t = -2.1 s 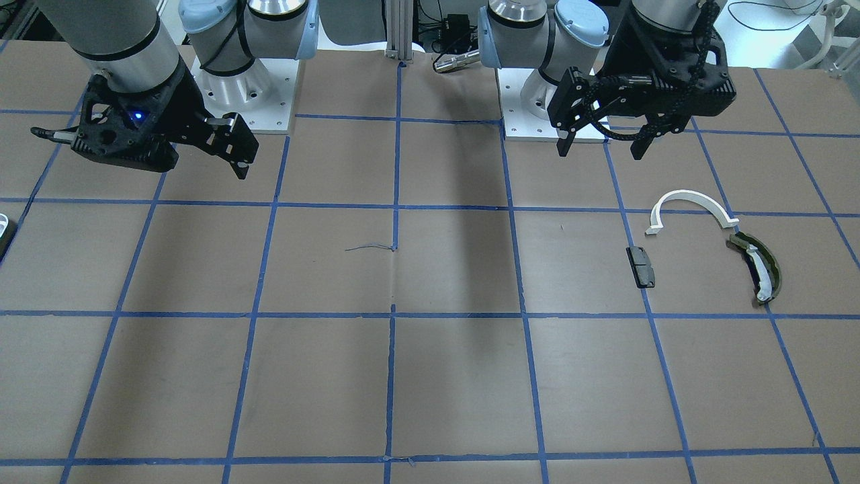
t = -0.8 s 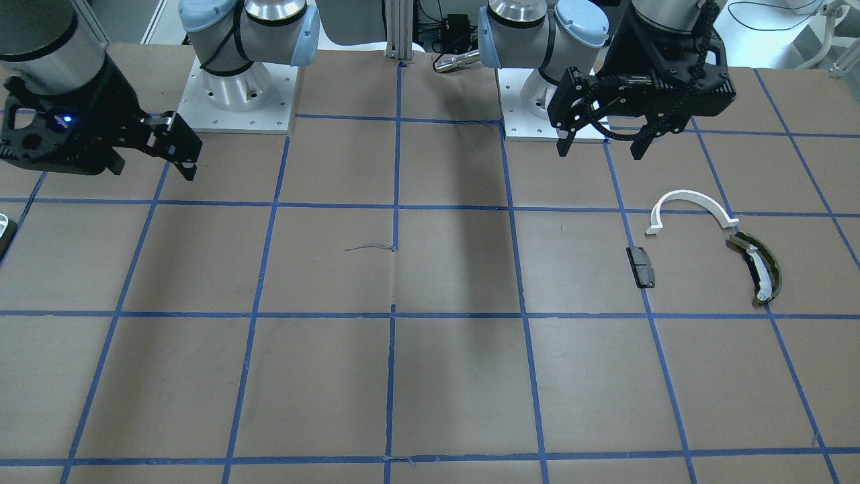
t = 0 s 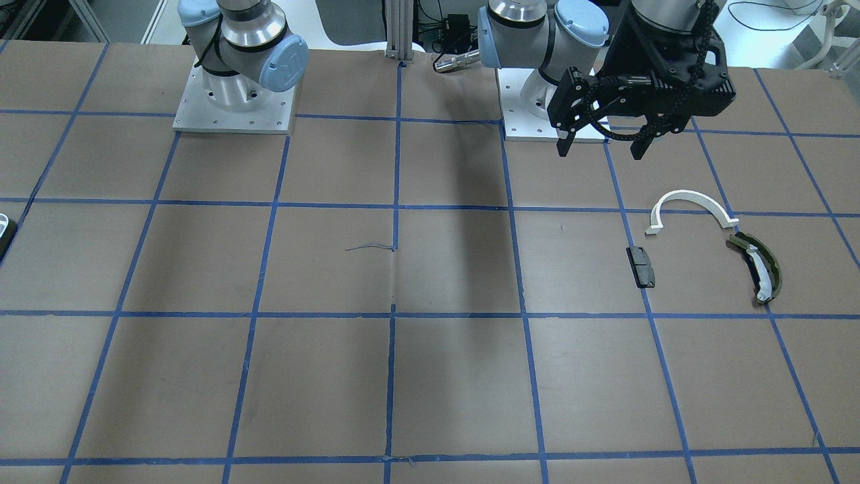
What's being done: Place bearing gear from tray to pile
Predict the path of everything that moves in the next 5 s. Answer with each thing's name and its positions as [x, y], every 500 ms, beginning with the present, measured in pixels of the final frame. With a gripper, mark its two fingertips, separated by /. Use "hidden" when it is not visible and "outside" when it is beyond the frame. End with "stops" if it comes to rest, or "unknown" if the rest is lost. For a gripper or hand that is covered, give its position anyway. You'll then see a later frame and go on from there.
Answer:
robot's right gripper: outside outside outside outside outside outside outside outside [56, 297]/[42, 296] [242, 295]/[228, 294] [362, 263]/[348, 262]

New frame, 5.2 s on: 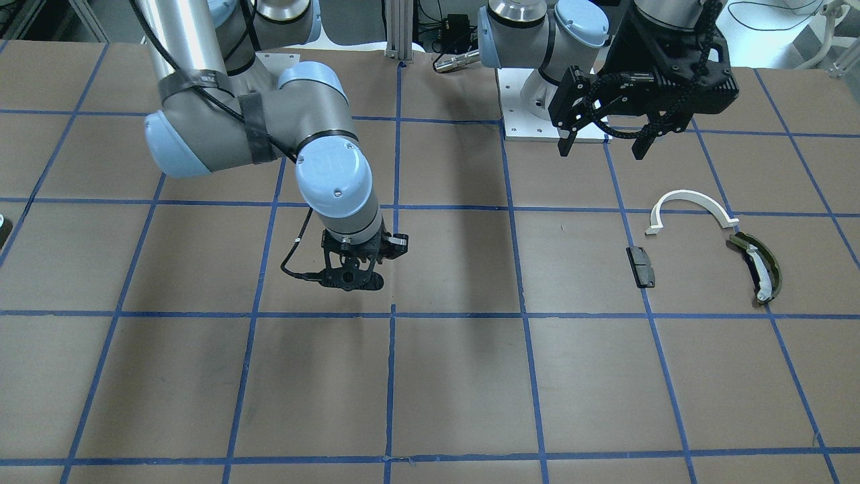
robot's left gripper: [632, 156]/[565, 152] [631, 156]/[563, 153] [620, 162]/[554, 158] [576, 183]/[514, 181] [514, 218]/[460, 216] [450, 232]/[401, 229] [426, 235]/[380, 231] [425, 246]/[381, 243] [423, 259]/[378, 259] [417, 262]/[384, 262] [407, 261]/[396, 262]
robot's right gripper: [377, 257]/[365, 257] [407, 259]/[395, 258] [414, 258]/[383, 257] [371, 276]/[323, 279] [226, 289]/[169, 298] [72, 257]/[8, 275] outside outside outside outside outside

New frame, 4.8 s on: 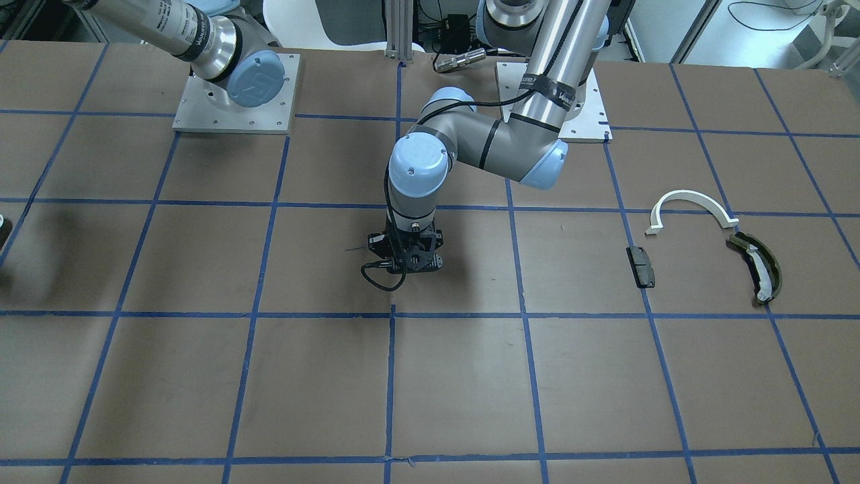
robot's left gripper: [409, 261]/[393, 262] [412, 259]/[400, 260] [477, 267]/[464, 267] [620, 267]/[607, 266] [700, 256]/[689, 256] [698, 262]/[687, 261] [706, 261]/[687, 260] [738, 267]/[694, 264] [721, 287]/[673, 284] [683, 294]/[635, 290] [634, 295]/[586, 294]
robot's right gripper: outside outside outside outside outside [46, 273]/[29, 280] [239, 271]/[224, 274] [365, 268]/[351, 271] [410, 265]/[398, 267] [412, 261]/[400, 263] [413, 271]/[368, 276]

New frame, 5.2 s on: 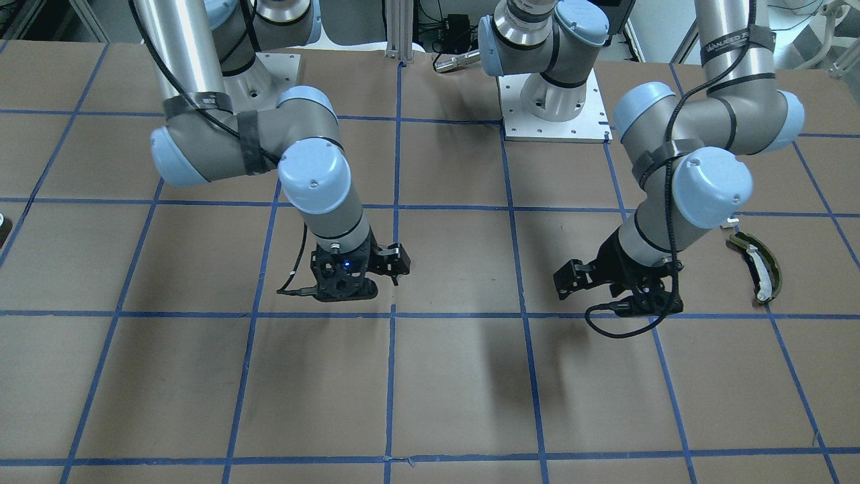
ribbed silver metal tray: [4, 231] [4, 231] [4, 231] [4, 231] [4, 231] [4, 231] [5, 233] [6, 236] [8, 240] [26, 249] [76, 269]
robot's left gripper: [608, 293]/[561, 295] [521, 284]/[473, 292] [438, 271]/[392, 277] [418, 254]/[375, 260] [418, 257]/[383, 261] [416, 258]/[387, 261] [416, 263]/[405, 265] [474, 276]/[462, 276] [592, 280]/[579, 280] [674, 275]/[661, 274] [700, 272]/[687, 271]
robot's right gripper: [393, 278]/[345, 282] [306, 240]/[253, 239] [241, 180]/[183, 172] [224, 168]/[164, 158] [238, 165]/[176, 157] stops

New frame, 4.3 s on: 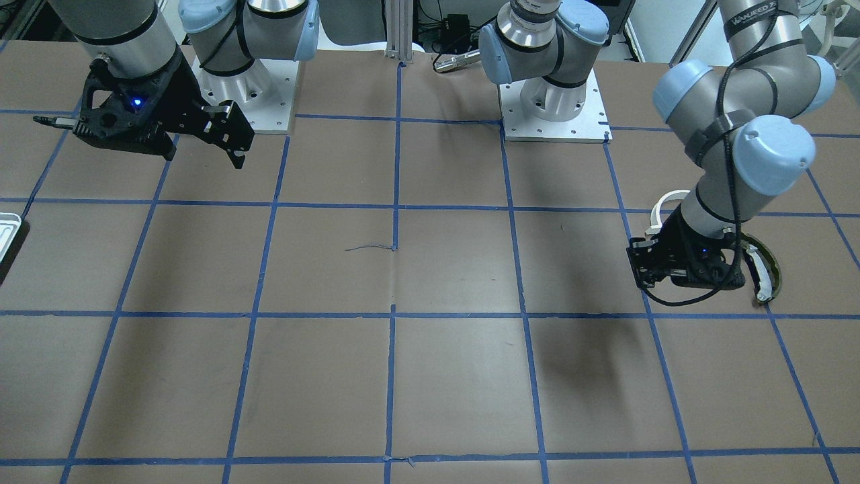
ribbed silver metal tray: [9, 242] [60, 262] [110, 283] [103, 288] [35, 278] [17, 268] [12, 259] stops
robot's left gripper: [652, 277]/[638, 276] [697, 272]/[684, 271] [702, 272]/[689, 272] [717, 270]/[705, 270] [718, 278]/[706, 278] [718, 276]/[707, 276] [712, 276]/[702, 276] [705, 273]/[695, 274] [711, 273]/[691, 274] [730, 266]/[692, 270] [671, 225]/[620, 233]

